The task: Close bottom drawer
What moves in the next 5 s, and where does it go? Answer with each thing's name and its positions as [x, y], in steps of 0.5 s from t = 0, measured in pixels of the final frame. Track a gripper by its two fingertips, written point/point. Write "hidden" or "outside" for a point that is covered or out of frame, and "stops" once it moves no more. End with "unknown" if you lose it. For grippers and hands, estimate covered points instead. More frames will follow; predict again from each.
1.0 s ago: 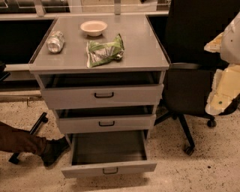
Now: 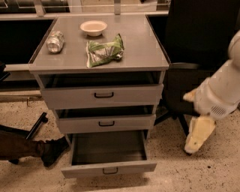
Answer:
robot gripper with yellow fingers: [184, 97]/[188, 151] [177, 111]/[183, 161] [170, 125]/[178, 171] [158, 138]/[165, 180] [144, 151]/[149, 187] [142, 154]/[147, 188] [139, 157]/[145, 188] [136, 162]/[143, 190] [132, 170]/[140, 190] [130, 172]/[140, 190] [129, 170]/[138, 190]

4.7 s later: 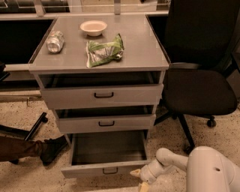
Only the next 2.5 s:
gray drawer with black handle: [109, 154] [109, 152] [108, 150] [108, 146] [108, 143] [108, 143]
robot gripper with yellow fingers: [130, 173]/[140, 190] [128, 169]/[137, 190] [126, 165]/[134, 188] [124, 160]/[132, 185] [124, 157]/[132, 184] [125, 157]/[132, 183]

